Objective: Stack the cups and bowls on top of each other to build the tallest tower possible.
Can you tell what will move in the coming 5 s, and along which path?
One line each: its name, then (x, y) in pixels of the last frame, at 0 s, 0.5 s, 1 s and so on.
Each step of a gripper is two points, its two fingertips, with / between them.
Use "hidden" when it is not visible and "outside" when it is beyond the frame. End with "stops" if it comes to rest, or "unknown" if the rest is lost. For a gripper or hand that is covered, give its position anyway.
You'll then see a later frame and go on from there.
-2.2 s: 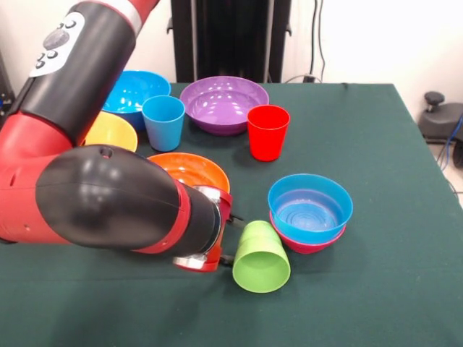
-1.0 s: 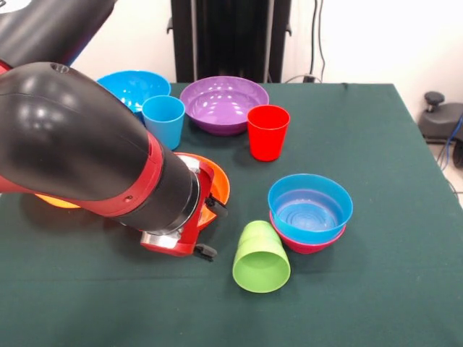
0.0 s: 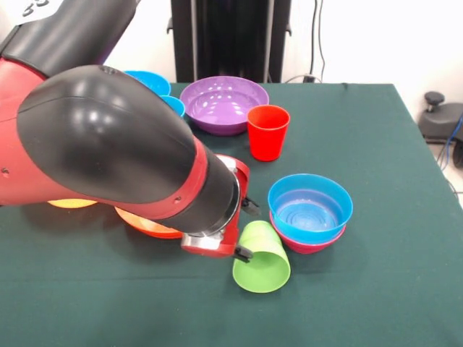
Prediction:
green plastic cup: (261, 258) (261, 258) (261, 258) (261, 258) (258, 256) (249, 252) (245, 251) (241, 243) (238, 234) (238, 232) (233, 210)
gripper: (259, 214)/(254, 246) (272, 215)/(267, 248) (269, 227)/(263, 258) (266, 232)/(260, 262) (262, 230)/(256, 259) (253, 205)/(248, 234) (250, 203)/(245, 232) (252, 188)/(249, 216) (251, 181)/(249, 209) (253, 181)/(251, 209) (255, 153)/(252, 182)

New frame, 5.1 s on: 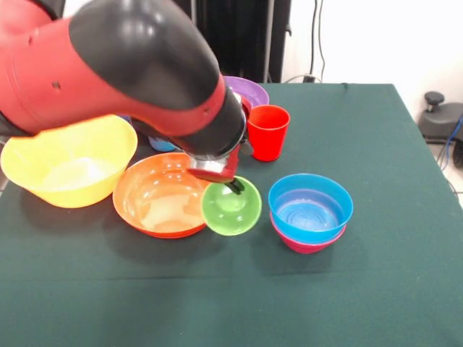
green plastic cup: (231, 206) (207, 213) (198, 214) (196, 220) (187, 224) (217, 192) (270, 140) (341, 140) (348, 163) (326, 154) (314, 141)
gripper: (252, 153)/(245, 181) (237, 172)/(220, 196) (229, 172)/(209, 193) (215, 204)/(215, 204) (212, 212)/(212, 212) (229, 190)/(229, 190) (300, 133)/(300, 133) (375, 136)/(375, 136) (402, 164)/(402, 164) (352, 155)/(352, 155) (347, 138)/(347, 138)

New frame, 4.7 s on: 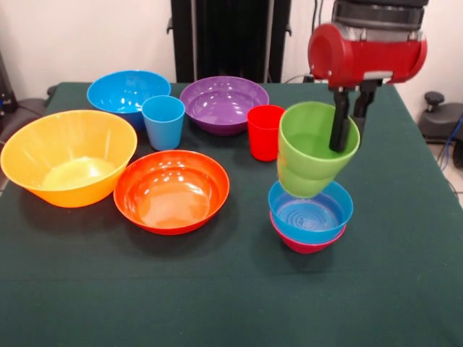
green plastic cup: (316, 147) (313, 140) (303, 150) (307, 152) (304, 149) (302, 153) (305, 159) (314, 168) (303, 174) (297, 186) (303, 195)
gripper: (350, 151)/(350, 151) (348, 139)/(348, 139) (339, 148)/(339, 148) (336, 152)/(336, 152) (334, 147)/(334, 147) (329, 146)/(329, 146) (330, 156)/(330, 156) (341, 165)/(341, 165) (331, 172)/(331, 172) (321, 184)/(321, 184) (325, 198)/(325, 198)

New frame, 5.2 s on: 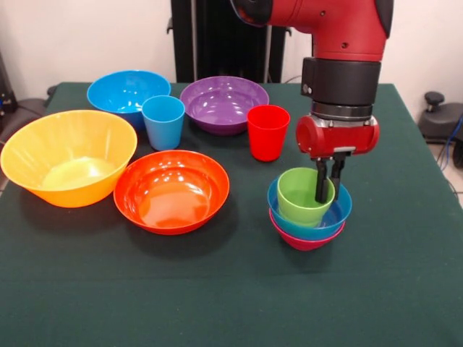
green plastic cup: (305, 197) (306, 195) (305, 190) (306, 187) (310, 185) (310, 185) (311, 186) (316, 191) (321, 195) stops
gripper: (329, 200)/(329, 200) (332, 200)/(332, 200) (329, 191)/(329, 191) (329, 185)/(329, 185) (334, 184)/(334, 184) (333, 184)/(333, 184) (333, 184)/(333, 184) (340, 189)/(340, 189) (342, 195)/(342, 195) stops

